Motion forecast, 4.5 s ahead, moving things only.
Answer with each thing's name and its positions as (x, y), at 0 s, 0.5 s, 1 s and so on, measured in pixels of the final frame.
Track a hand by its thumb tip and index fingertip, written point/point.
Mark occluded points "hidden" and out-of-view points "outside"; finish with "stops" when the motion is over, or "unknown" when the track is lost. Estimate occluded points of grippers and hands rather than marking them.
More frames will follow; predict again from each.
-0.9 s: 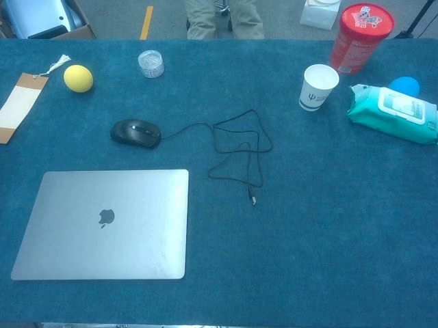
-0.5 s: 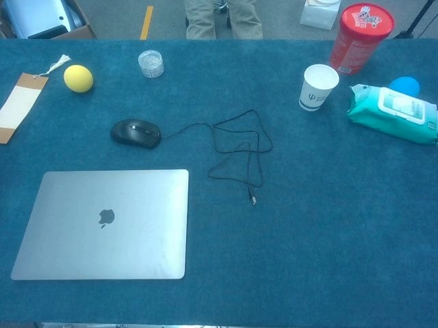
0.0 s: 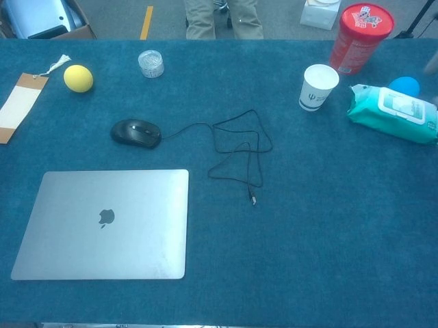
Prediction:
black mouse cable with USB plug: (238, 149) (238, 149) (238, 149) (238, 149) (239, 148) (239, 148) (240, 148) (239, 148) (241, 146) (237, 130)
five-fingered robot hand: (435, 100)/(426, 71) (324, 134)/(316, 109) (259, 171)/(252, 156) (251, 195)/(241, 185) (255, 200)/(243, 190) (264, 198)/(251, 188) (265, 199)/(253, 189) (258, 200)/(247, 192) (256, 194)/(250, 189) (245, 137)/(242, 132)

